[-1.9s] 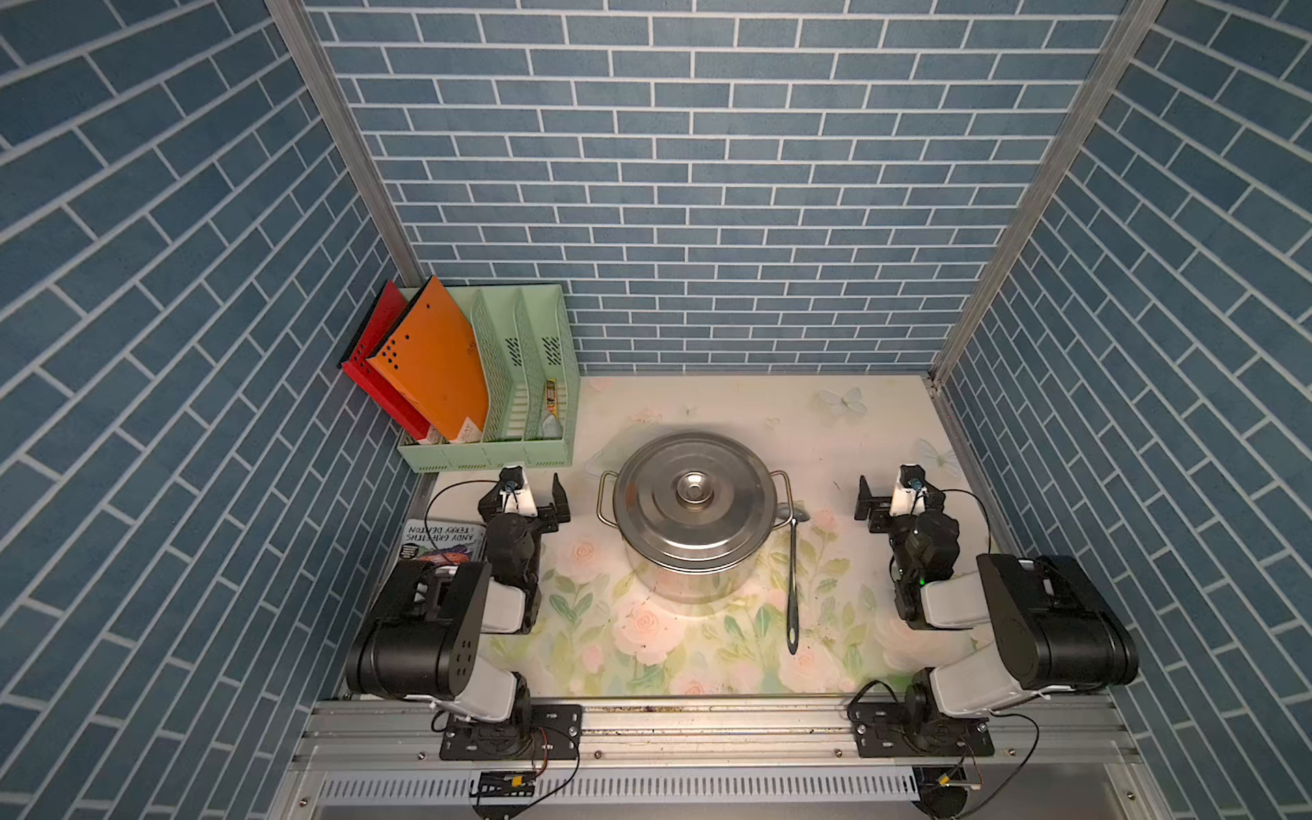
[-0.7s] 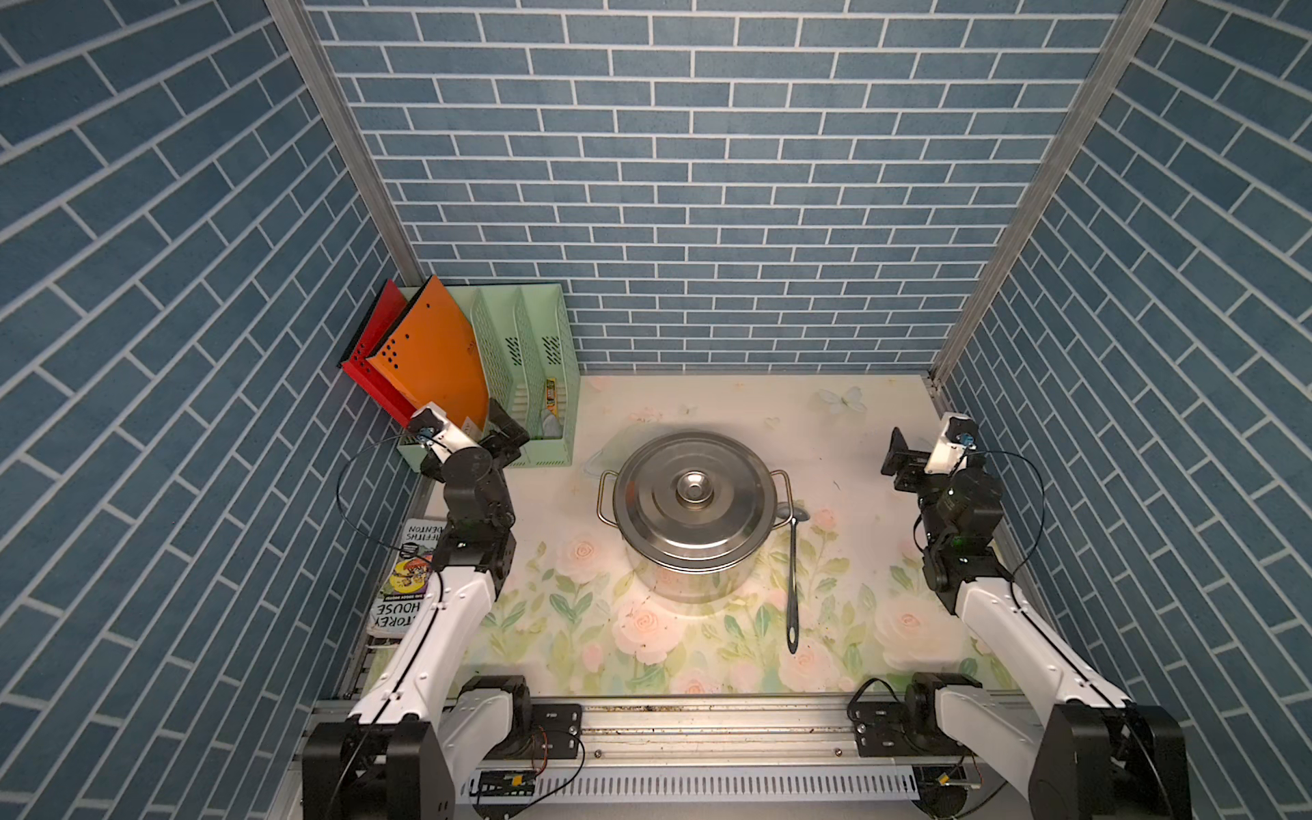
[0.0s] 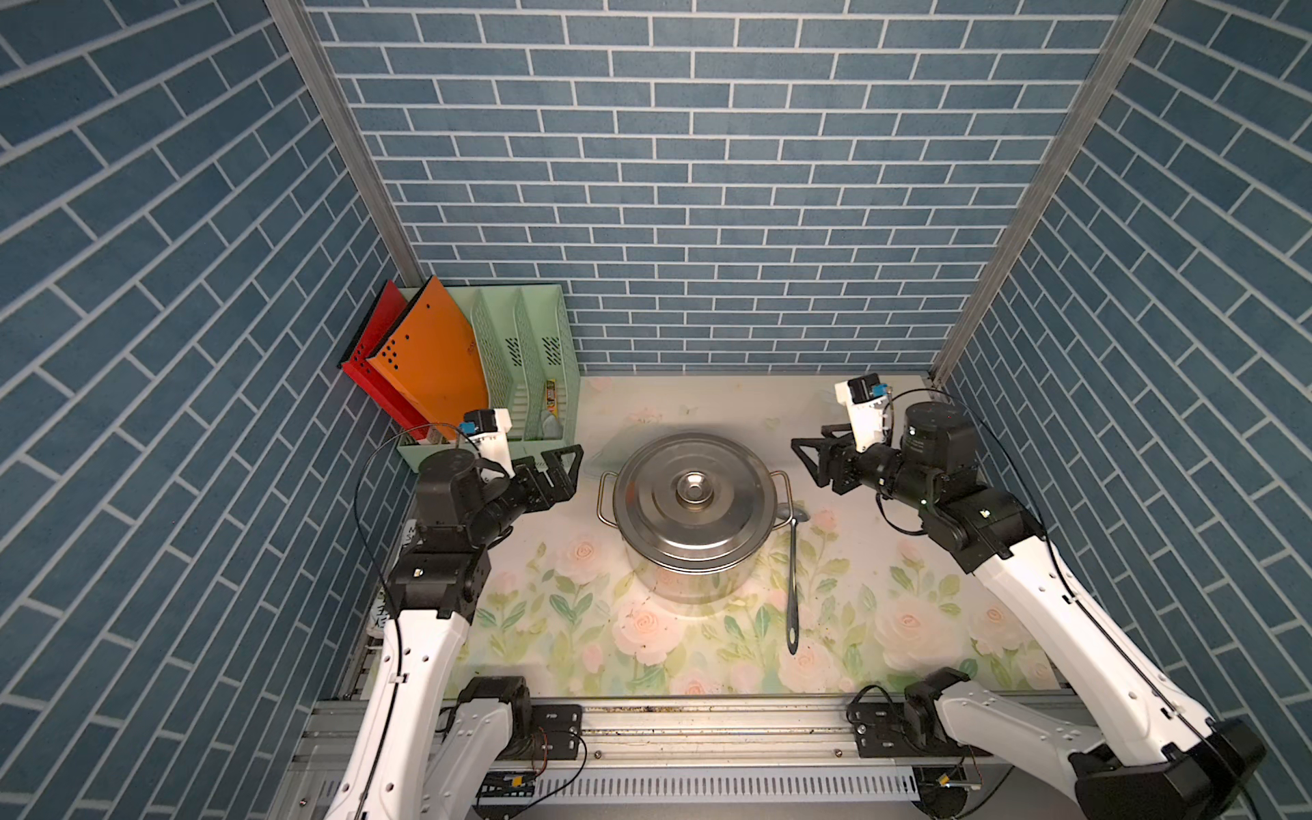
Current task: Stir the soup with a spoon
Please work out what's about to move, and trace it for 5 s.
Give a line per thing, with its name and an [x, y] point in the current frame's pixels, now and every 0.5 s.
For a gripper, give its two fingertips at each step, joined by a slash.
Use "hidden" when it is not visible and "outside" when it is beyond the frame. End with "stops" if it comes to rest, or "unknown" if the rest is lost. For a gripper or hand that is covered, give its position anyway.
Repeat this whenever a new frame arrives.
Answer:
round steel pot lid: [695, 498] [695, 498] [695, 498] [695, 498] [695, 498] [695, 498] [698, 500] [701, 502] [703, 499] [703, 473] [789, 430]
robot's left gripper: [534, 459]/[580, 449] [543, 485]/[588, 480] stops
robot's right gripper: [795, 444]/[824, 431] [680, 490]/[723, 455] [664, 500]/[709, 465] [672, 496]/[715, 467] [676, 494]/[708, 473] [681, 497]/[710, 478] [681, 492]/[708, 475] [686, 494]/[713, 478] [688, 495]/[715, 477] [686, 471]/[713, 452] [771, 402]/[804, 392]

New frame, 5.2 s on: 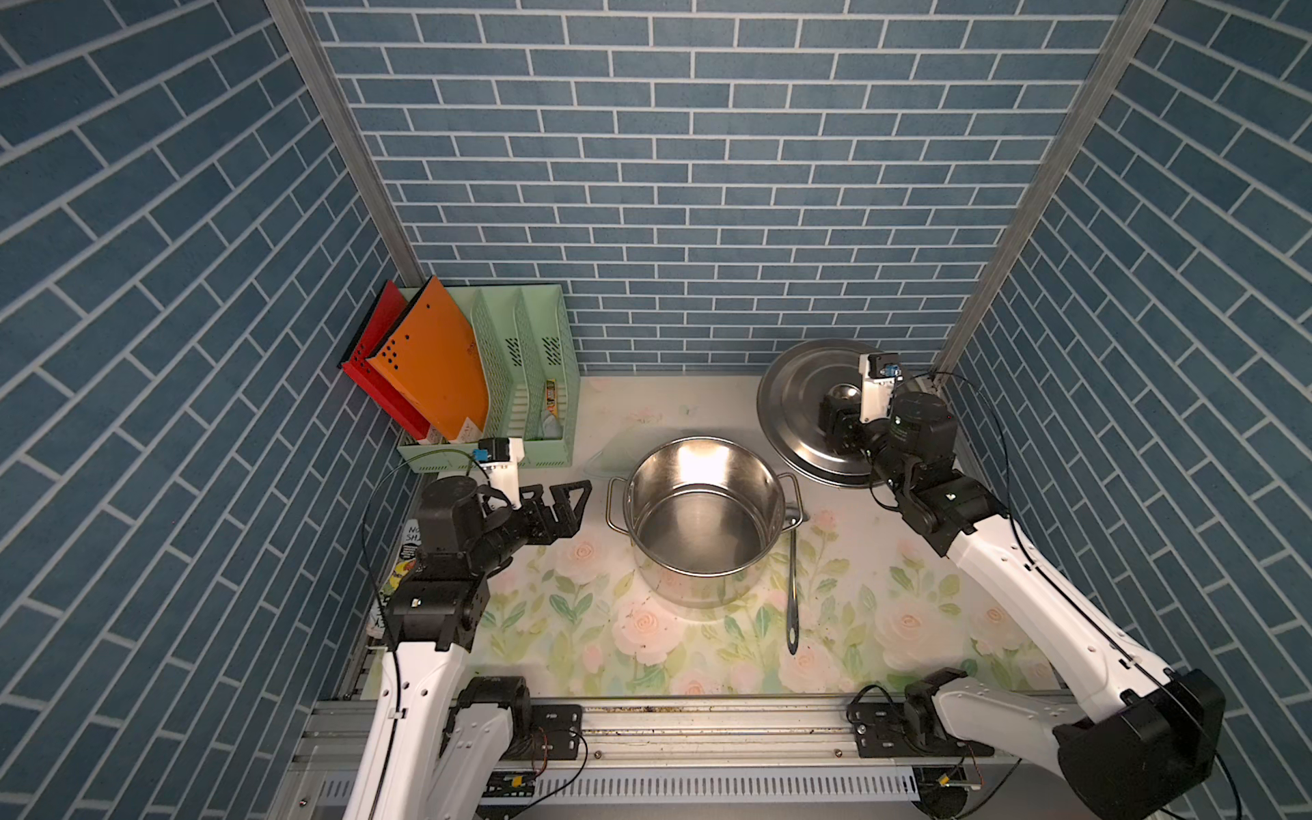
round steel pot lid: [836, 412] [898, 471] [880, 483] stops
robot's right gripper: [826, 396]/[861, 392] [888, 454]/[919, 461] [871, 471]/[899, 477] [867, 461]/[895, 467] [863, 471]/[893, 477] [862, 456]/[910, 465] [854, 494]/[899, 501] [801, 566]/[824, 568] [789, 571]/[803, 573] [785, 568]/[793, 570] [784, 570]/[787, 570]

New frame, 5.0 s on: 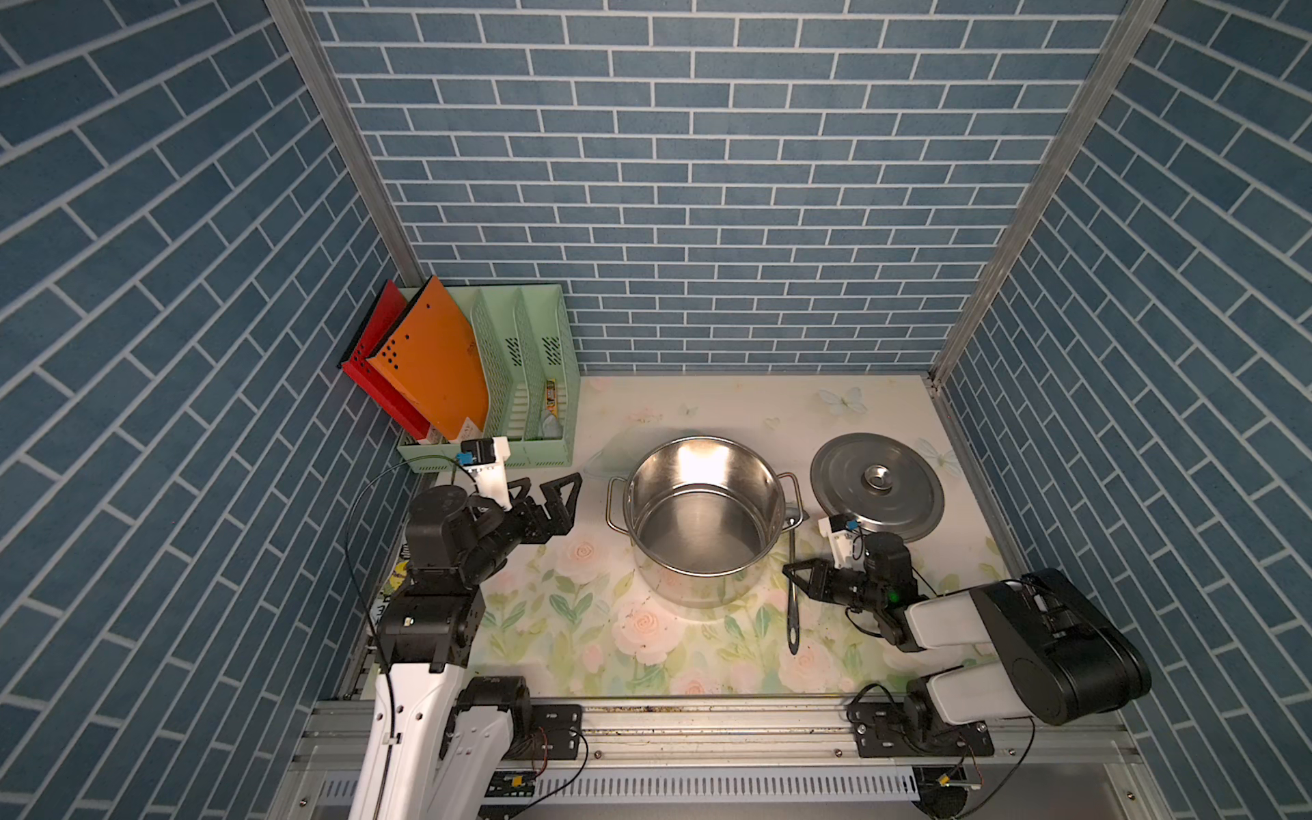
long steel ladle: [793, 576] [807, 553] [852, 487] [814, 513] [791, 526] [786, 520] [779, 517] [775, 520] [773, 519] [761, 503] [734, 475]
robot's left gripper: [530, 481]/[580, 477] [528, 467]/[578, 465] [560, 417]/[609, 429] [720, 457]/[737, 510] [766, 502]/[756, 525] [796, 575]/[783, 581] [811, 583]/[798, 587] [814, 579]/[809, 581] [813, 580]/[812, 581] [803, 559]/[803, 561] [770, 483]/[772, 487]
robot's right gripper: [784, 570]/[787, 570] [796, 551]/[797, 551] [846, 479]/[847, 479] [802, 513]/[803, 513] [783, 524]/[783, 524] [776, 514]/[776, 514] [768, 512]/[768, 512] [764, 514]/[764, 514] [765, 511]/[764, 513] [774, 497]/[773, 510] [804, 494]/[807, 487]

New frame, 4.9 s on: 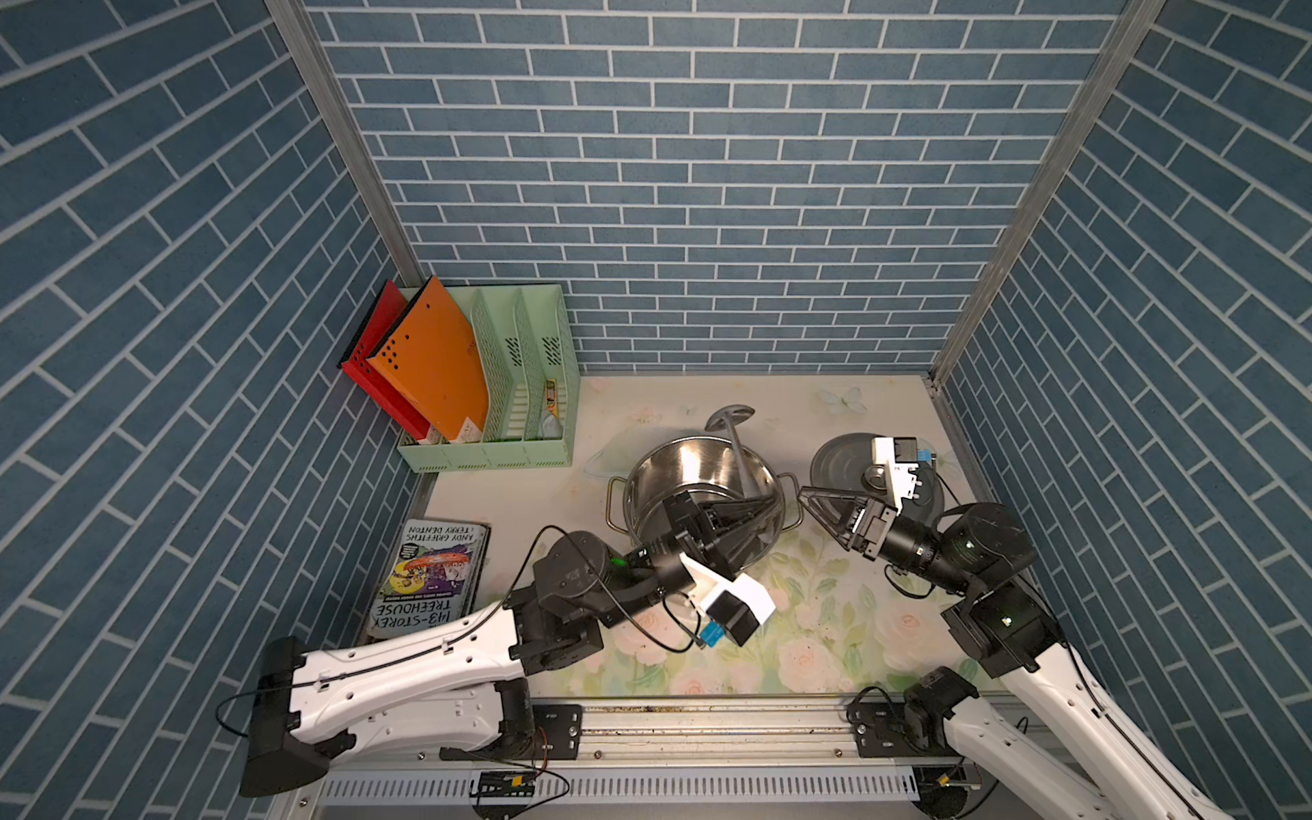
long steel ladle: [740, 471] [711, 488] [701, 499] [700, 507] [716, 510] [723, 528] [682, 533] [690, 509] [719, 512] [735, 524] [680, 540]
robot's left gripper: [777, 502]/[779, 506] [730, 434]/[733, 438] [709, 445]/[712, 447] [711, 448]/[714, 450] [742, 444]/[745, 446] [747, 466]/[750, 469] [701, 471]/[704, 473] [703, 439]/[706, 440] [759, 438]/[761, 440] [764, 480]/[766, 482] [697, 484]/[700, 486]
robot's right gripper: [801, 495]/[802, 492] [814, 508]/[827, 492] [818, 516]/[833, 498] [824, 524]/[838, 504] [828, 528]/[841, 508] [826, 527]/[839, 507] [826, 528]/[840, 508] [834, 534]/[847, 512] [839, 540]/[852, 518] [832, 536]/[846, 515] [830, 533]/[843, 512]

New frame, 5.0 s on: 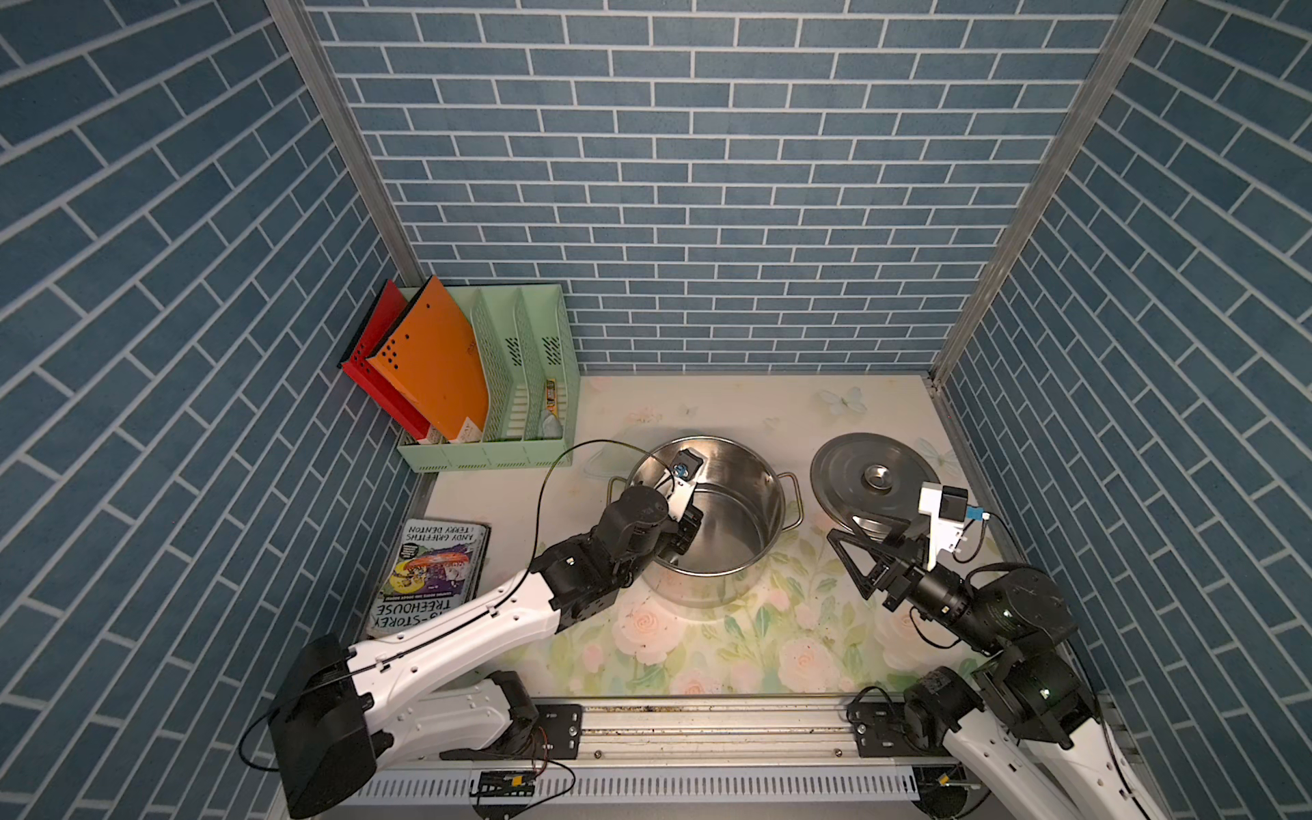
long steel ladle: [676, 541] [691, 502] [742, 500] [728, 536] [678, 536] [698, 531] [731, 525] [725, 523] [676, 523] [703, 515] [725, 525]
robot's left gripper: [692, 482]/[695, 484] [709, 430]/[712, 431] [763, 436]/[766, 438] [764, 485]/[766, 488] [698, 484]/[701, 486] [703, 446]/[705, 447] [756, 441]/[759, 442] [766, 487]/[768, 489] [676, 478]/[679, 480] [715, 440]/[718, 442] [781, 471]/[783, 473]

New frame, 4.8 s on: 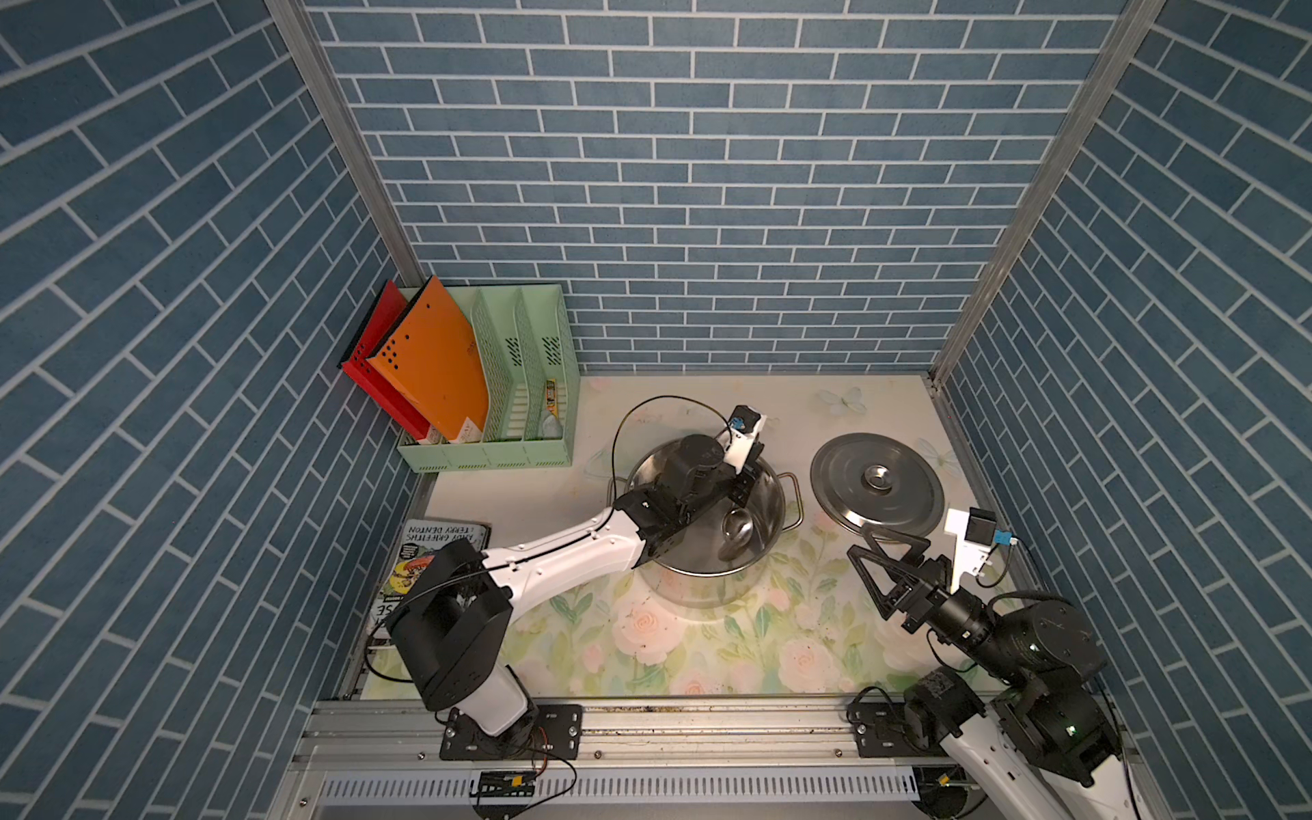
long steel ladle: [738, 508] [710, 544] [670, 535] [701, 509] [729, 529] [696, 535] [703, 527] [735, 517] [701, 539] [695, 529] [722, 516]
robot's left gripper: [759, 445]/[762, 447] [760, 503]/[763, 505] [671, 480]/[674, 482] [719, 438]/[722, 439] [766, 473]/[768, 475] [710, 494]/[713, 496] [699, 446]/[702, 447] [766, 456]/[769, 458] [735, 492]/[738, 495] [686, 465]/[689, 466] [746, 434]/[749, 435]

